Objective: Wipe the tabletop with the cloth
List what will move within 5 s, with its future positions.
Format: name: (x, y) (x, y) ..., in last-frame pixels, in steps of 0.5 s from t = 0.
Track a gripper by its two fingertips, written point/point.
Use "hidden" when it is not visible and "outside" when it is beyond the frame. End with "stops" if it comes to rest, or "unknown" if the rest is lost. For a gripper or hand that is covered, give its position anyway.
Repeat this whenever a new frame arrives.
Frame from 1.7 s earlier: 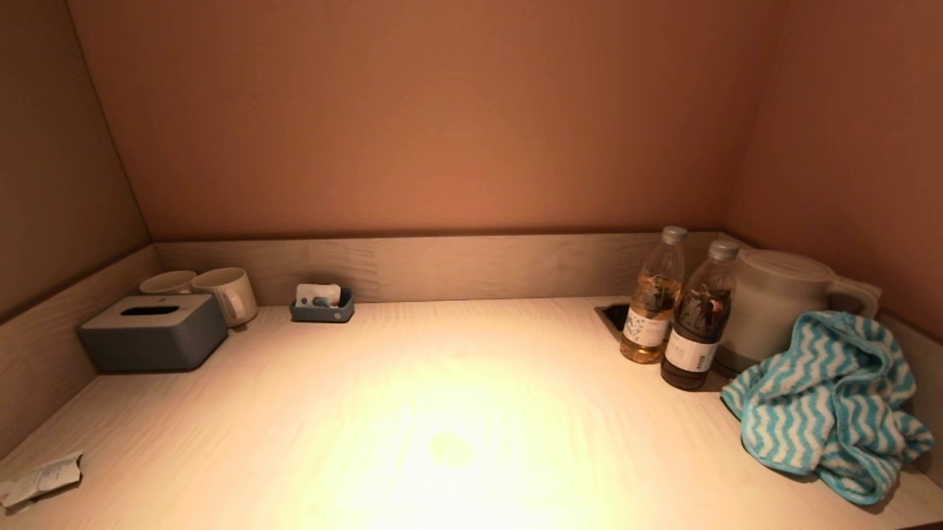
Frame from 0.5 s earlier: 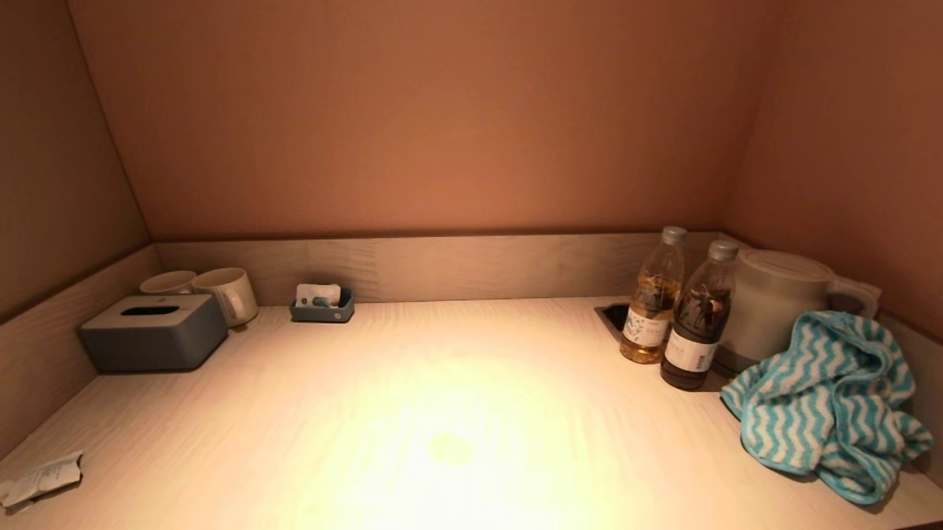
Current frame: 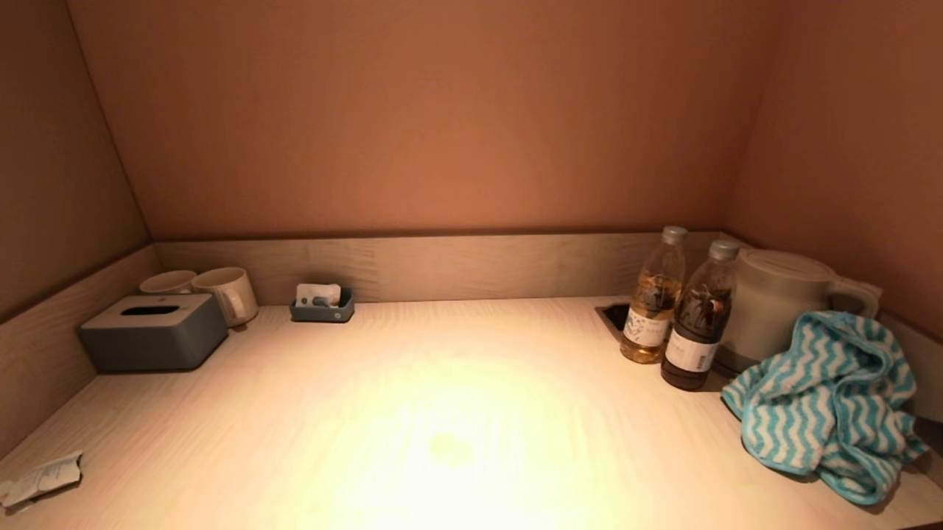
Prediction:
blue and white zigzag cloth: (830, 405) (830, 405) (830, 405) (830, 405) (830, 405) (829, 409) (822, 409) (812, 393) (788, 333) (741, 316) (688, 296)
robot's right gripper: (912, 416)/(913, 416) (843, 348)/(843, 348) (816, 359)/(817, 360) (782, 355)/(834, 368) (770, 371)/(844, 391) (756, 410)/(834, 433) (773, 413)/(813, 425) (796, 375)/(805, 377) (771, 307)/(779, 308) (724, 289)/(732, 289) (669, 275)/(676, 274)

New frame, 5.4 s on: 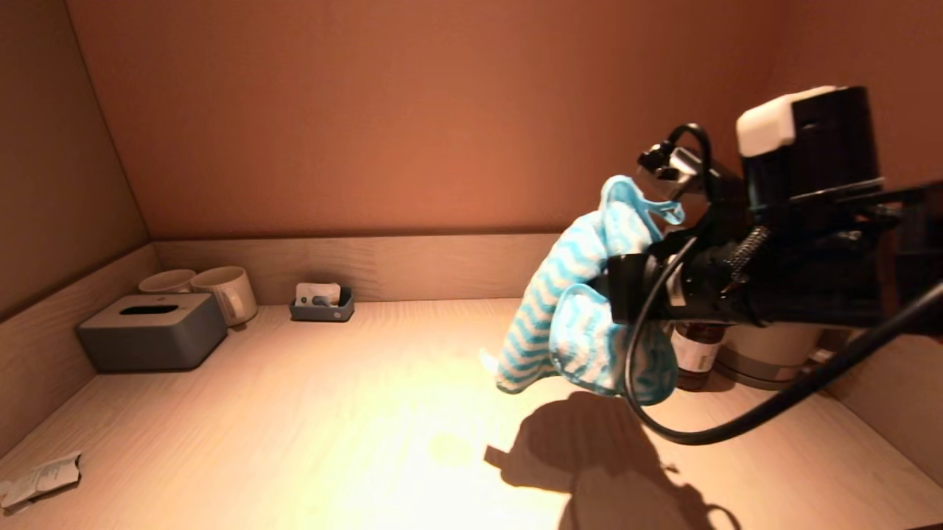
blue and white zigzag cloth: (592, 300) (496, 378) (463, 437) (455, 468) (429, 482) (436, 478) (486, 458) (485, 481) (436, 487) (472, 444) (501, 426)
robot's right gripper: (576, 282)/(583, 281) (480, 349)/(486, 347) (452, 410)/(458, 407) (436, 459)/(442, 455) (411, 504)/(417, 498) (417, 452)/(423, 448) (477, 413)/(482, 410) (465, 468)/(471, 464) (406, 471)/(412, 466) (469, 410)/(475, 407) (511, 437)/(517, 434)

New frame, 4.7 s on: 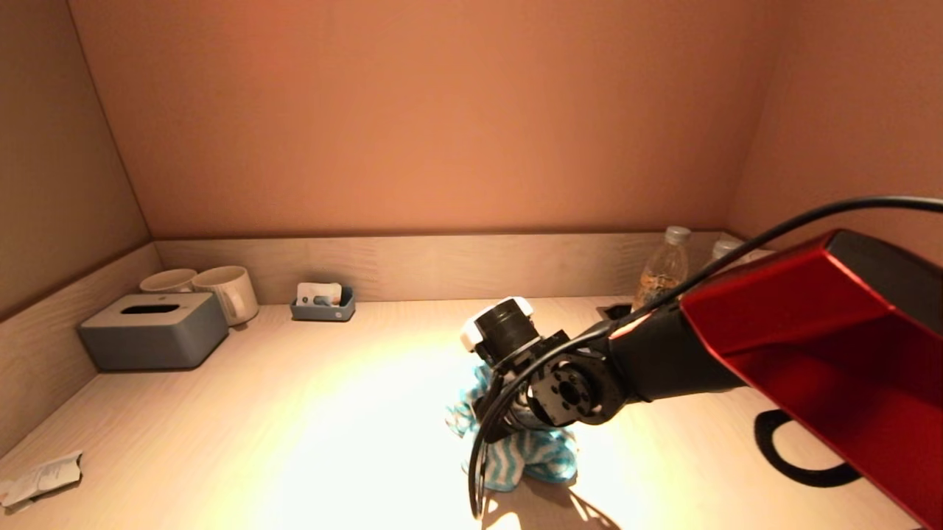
blue and white zigzag cloth: (513, 427) (491, 425) (469, 424) (468, 422) (553, 417) (639, 412) (725, 402) (811, 392) (827, 400) (825, 413) (827, 417)
robot's right gripper: (503, 414)/(508, 411) (473, 466)/(480, 462) (411, 446)/(417, 442) (467, 412)/(472, 408) (563, 412)/(569, 409) (642, 360)/(649, 358) (802, 305)/(813, 304) (830, 346)/(840, 347) (810, 368)/(819, 369) (820, 388)/(829, 390) (809, 394)/(844, 400)

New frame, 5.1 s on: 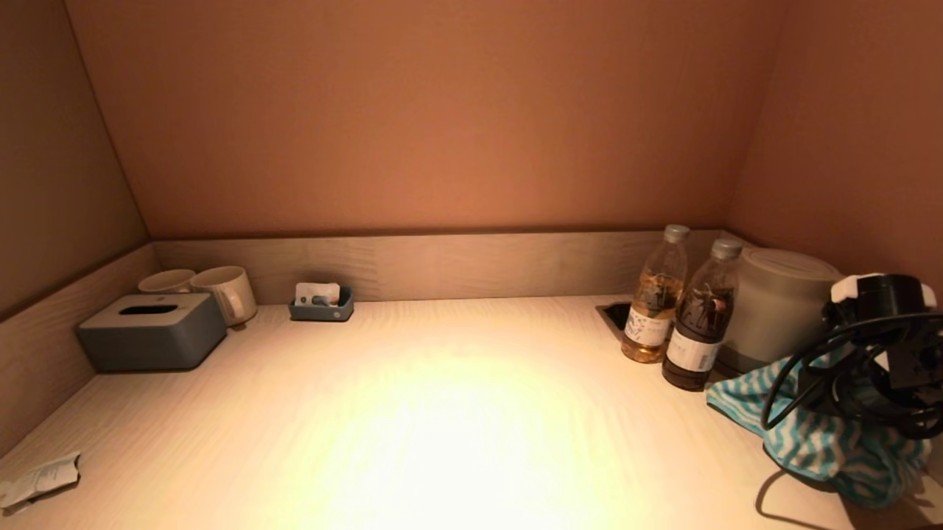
robot's right gripper: (804, 392)/(854, 401) (829, 356)/(923, 371) (849, 344)/outside (919, 307)/outside outside outside outside outside outside outside outside

